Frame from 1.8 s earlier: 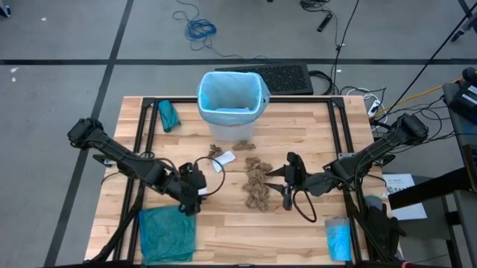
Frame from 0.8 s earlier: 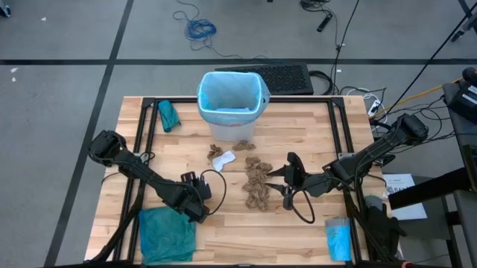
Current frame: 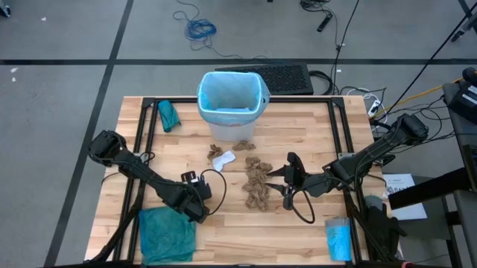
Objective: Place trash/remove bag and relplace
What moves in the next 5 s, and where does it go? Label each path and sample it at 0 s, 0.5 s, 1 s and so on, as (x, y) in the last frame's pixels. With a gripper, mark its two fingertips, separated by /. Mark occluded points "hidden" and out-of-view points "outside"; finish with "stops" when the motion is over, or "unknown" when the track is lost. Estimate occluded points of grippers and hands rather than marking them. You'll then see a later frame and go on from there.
white paper scrap: hidden hidden hidden (209, 187) (224, 165) (234, 125) (234, 90) hidden hidden hidden hidden
robot's left gripper: (202, 190)/(203, 196) (201, 190)/(202, 195) (205, 194)/(205, 194) (210, 192)/(210, 192) (222, 172)/(222, 172) (231, 134)/(231, 134) (230, 91)/(230, 91) (228, 88)/(228, 88) (233, 92)/(234, 93) (233, 93)/(236, 99) (228, 91)/(233, 98)
robot's right gripper: (265, 183)/(266, 175) (266, 184)/(267, 176) (266, 184)/(267, 176) (267, 187)/(267, 179) (270, 195)/(270, 187) (270, 195)/(270, 188) (270, 195)/(270, 188) (270, 195)/(270, 188) (268, 192)/(269, 184) (265, 186)/(266, 179) (265, 187)/(266, 179)

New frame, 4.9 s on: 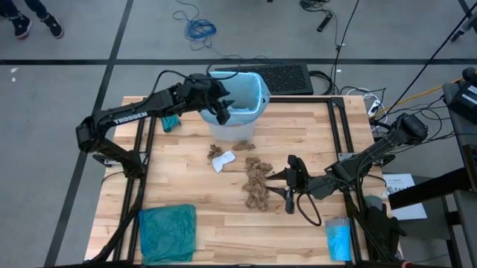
robot's left gripper: (229, 93)/(234, 100) (231, 90)/(235, 97) (230, 104)/(233, 113) (225, 158)/(225, 167) (220, 183)/(220, 192) (223, 186)/(223, 195) (224, 185)/(225, 195) stops

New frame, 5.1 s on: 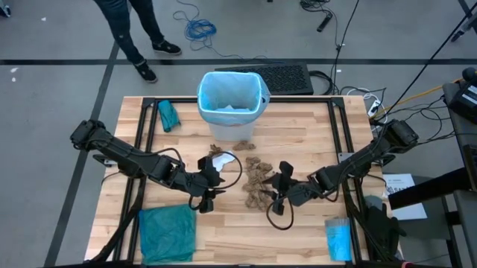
robot's right gripper: (260, 190)/(261, 183) (261, 189)/(263, 182) (269, 181)/(272, 175) (270, 179)/(273, 173) (270, 179)/(273, 174) (267, 179)/(270, 174) (266, 179)/(268, 174) (268, 177)/(268, 176) (265, 174)/(266, 173) (261, 166)/(264, 160) (260, 168)/(263, 162)

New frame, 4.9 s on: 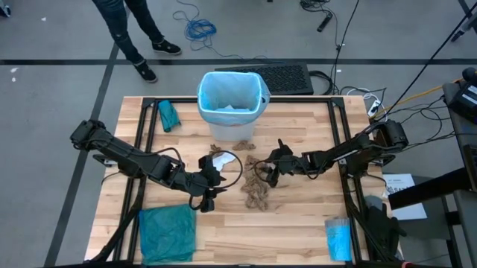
crumpled brown paper: (256, 168) (256, 168) (245, 170) (239, 127) (235, 93) hidden hidden hidden hidden hidden hidden
small brown paper wad: (249, 176) (249, 176) (236, 179) stops
robot's left gripper: (226, 181)/(227, 190) (226, 181)/(227, 190) (224, 188)/(224, 198) (216, 196)/(215, 206) (221, 196)/(220, 206) (221, 197)/(220, 206) (221, 197)/(221, 206) (225, 199)/(224, 208) (232, 193)/(233, 203) stops
robot's right gripper: (260, 168)/(263, 162) (260, 165)/(260, 165) (248, 168)/(248, 168) (241, 132)/(241, 132) (235, 90)/(235, 90) (231, 89)/(233, 85) (237, 110)/(238, 104) (247, 175)/(247, 169) (255, 198)/(255, 192) (256, 186)/(256, 180) (257, 184)/(257, 179)

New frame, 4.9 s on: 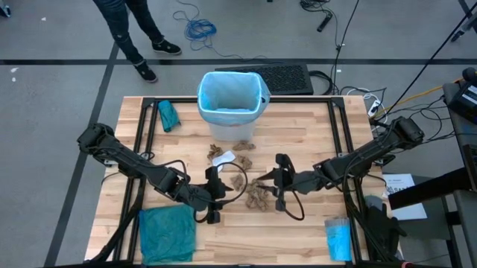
robot's left gripper: (234, 191)/(234, 201) (234, 191)/(234, 201) (234, 191)/(234, 201) (234, 191)/(234, 201) (234, 191)/(234, 201) (234, 190)/(235, 200) (235, 184)/(237, 193) (236, 183)/(237, 192) (236, 181)/(237, 190) (236, 185)/(236, 194) (236, 186)/(237, 195)
robot's right gripper: (257, 185)/(257, 179) (262, 176)/(262, 171) (262, 177)/(262, 171) (260, 177)/(261, 172) (260, 181)/(260, 176) (261, 184)/(261, 178) (262, 185)/(262, 180) (262, 185)/(262, 180) (262, 191)/(262, 186) (262, 193)/(263, 188) (267, 190)/(267, 185)

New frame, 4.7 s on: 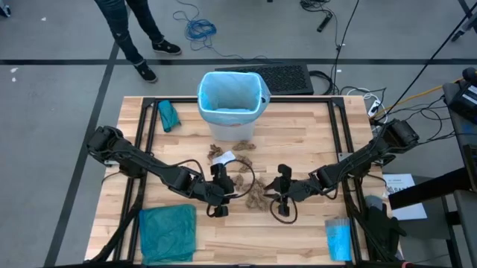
large brown paper wad: (256, 190) (255, 190) (254, 188) (254, 188) (253, 187) (249, 184) (244, 149) (238, 115) (233, 91) (233, 84) (233, 83)
robot's left gripper: (236, 186)/(237, 195) (236, 186)/(237, 195) (236, 186)/(237, 195) (236, 186)/(237, 194) (236, 186)/(237, 194) (235, 185)/(236, 194) (222, 188)/(223, 197) stops
robot's right gripper: (263, 194)/(264, 189) (263, 191)/(263, 186) (261, 189)/(262, 184) (262, 189)/(262, 185) (262, 187)/(262, 186) (258, 186)/(258, 186) (257, 163)/(257, 163) (249, 116)/(249, 116) (243, 91)/(243, 91) (242, 87)/(242, 87) (242, 86)/(242, 86)

